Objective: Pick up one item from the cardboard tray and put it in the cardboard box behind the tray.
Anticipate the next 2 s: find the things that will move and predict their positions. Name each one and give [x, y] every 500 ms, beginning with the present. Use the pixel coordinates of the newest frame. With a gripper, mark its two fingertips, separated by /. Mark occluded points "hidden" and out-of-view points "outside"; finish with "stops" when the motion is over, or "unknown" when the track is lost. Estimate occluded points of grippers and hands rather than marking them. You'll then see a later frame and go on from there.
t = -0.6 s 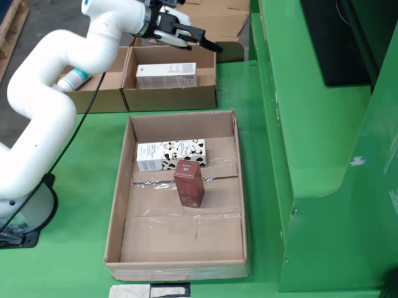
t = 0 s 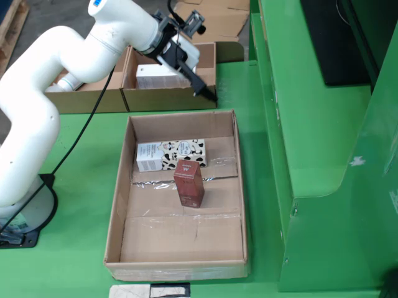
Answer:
robot's right gripper: [197, 71]/[218, 99] [179, 85]/[196, 123] [162, 115]/[175, 161] [146, 126]/[153, 175] [129, 129]/[134, 180]

